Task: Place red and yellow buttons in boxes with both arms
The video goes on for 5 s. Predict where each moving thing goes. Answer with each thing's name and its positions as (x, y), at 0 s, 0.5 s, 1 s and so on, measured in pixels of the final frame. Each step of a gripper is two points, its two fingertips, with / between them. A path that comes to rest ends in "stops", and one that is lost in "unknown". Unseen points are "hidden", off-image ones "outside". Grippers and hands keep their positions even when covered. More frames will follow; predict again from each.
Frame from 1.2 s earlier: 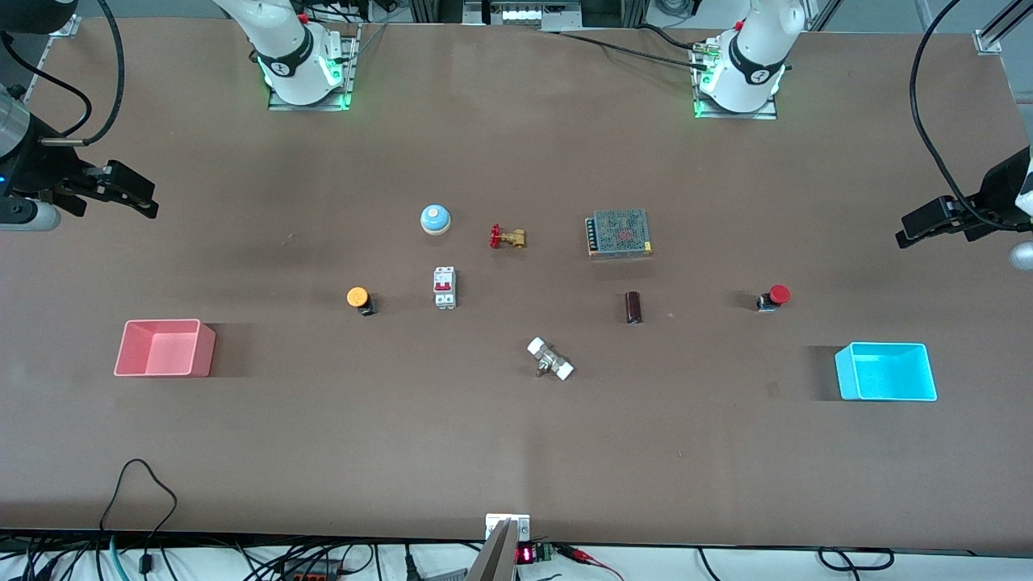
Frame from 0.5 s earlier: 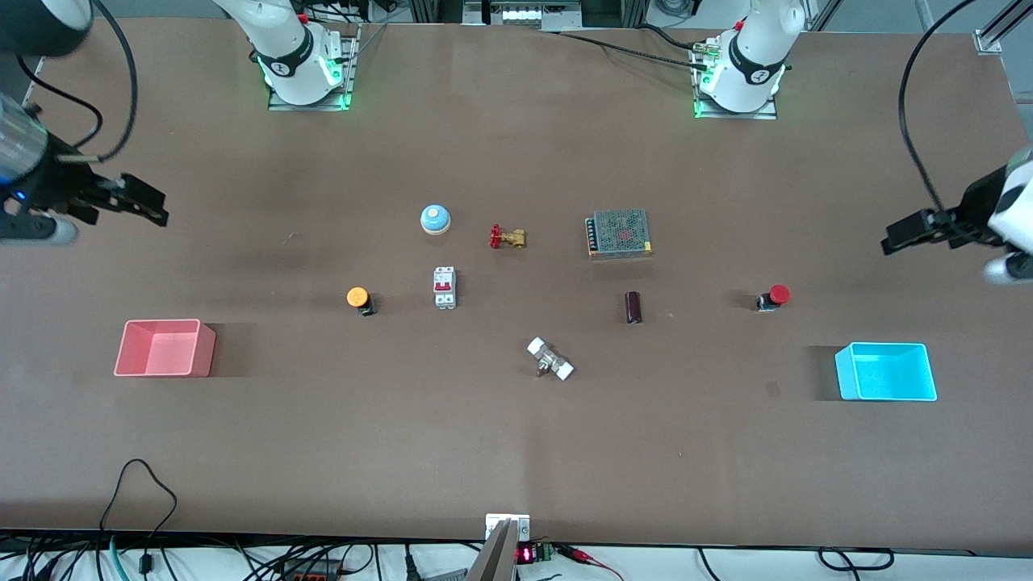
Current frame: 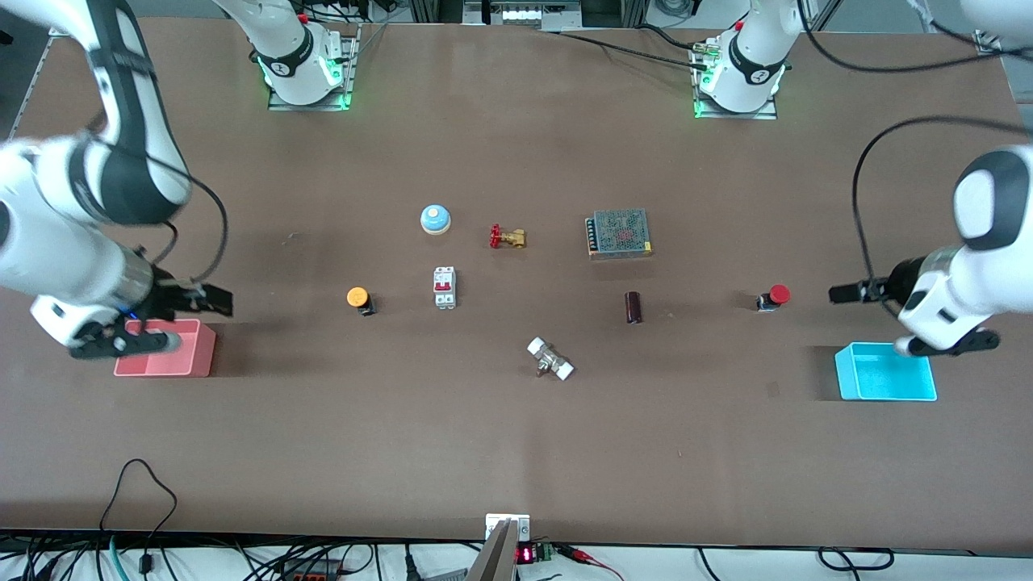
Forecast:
yellow push button: (360, 300) (360, 300) (360, 300) (360, 300) (360, 300) (360, 300) (326, 305) (227, 314) (134, 331) (153, 347) (160, 348)
red push button: (773, 299) (773, 299) (773, 299) (773, 299) (773, 299) (788, 305) (849, 320) (895, 347) (904, 372) (898, 369) (894, 366)
robot's left gripper: (831, 296)/(881, 290) (790, 321)/(835, 316) (764, 312)/(805, 307) (751, 303)/(789, 298) (749, 299)/(784, 295) (758, 301)/(775, 298) (842, 317)/(861, 313) (883, 350)/(902, 347) (887, 372)/(907, 370) (883, 367)/(902, 365) (876, 368)/(895, 366)
robot's right gripper: (176, 317)/(228, 311) (251, 327)/(300, 319) (314, 315)/(359, 309) (328, 309)/(372, 302) (336, 305)/(376, 298) (348, 306)/(368, 302) (340, 312)/(359, 308) (177, 313)/(201, 305) (122, 342)/(145, 331) (144, 358)/(165, 348) (153, 352)/(173, 342)

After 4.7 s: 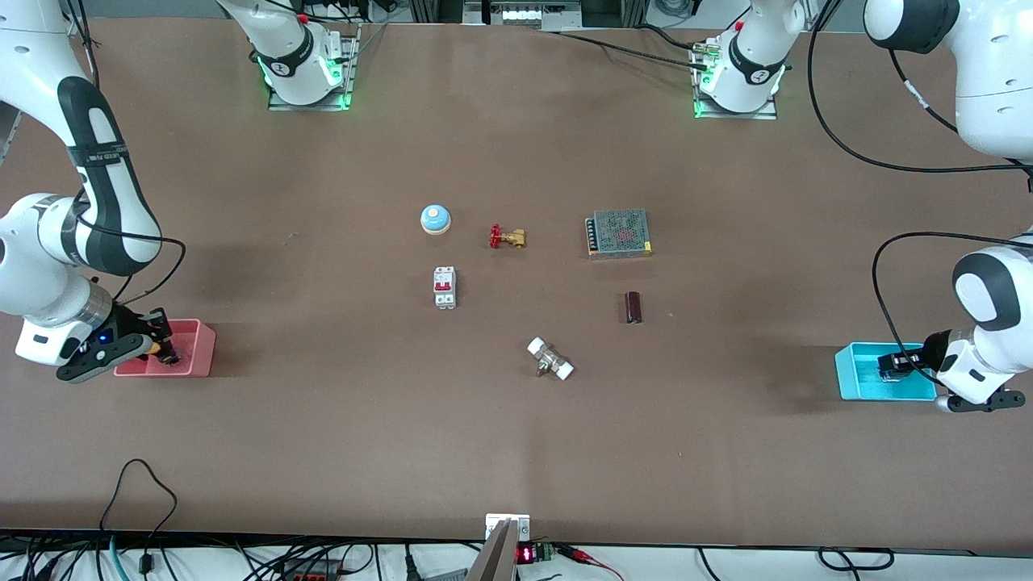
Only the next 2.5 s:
robot's left gripper: (880, 367)/(899, 365) (873, 368)/(892, 366) (866, 367)/(891, 364) (870, 368)/(913, 364) (862, 344)/(914, 344) (889, 282)/(946, 279)
robot's right gripper: (147, 356)/(168, 346) (157, 352)/(177, 342) (159, 352)/(178, 342) (153, 354)/(182, 340) (130, 357)/(167, 339) (125, 282)/(178, 266)

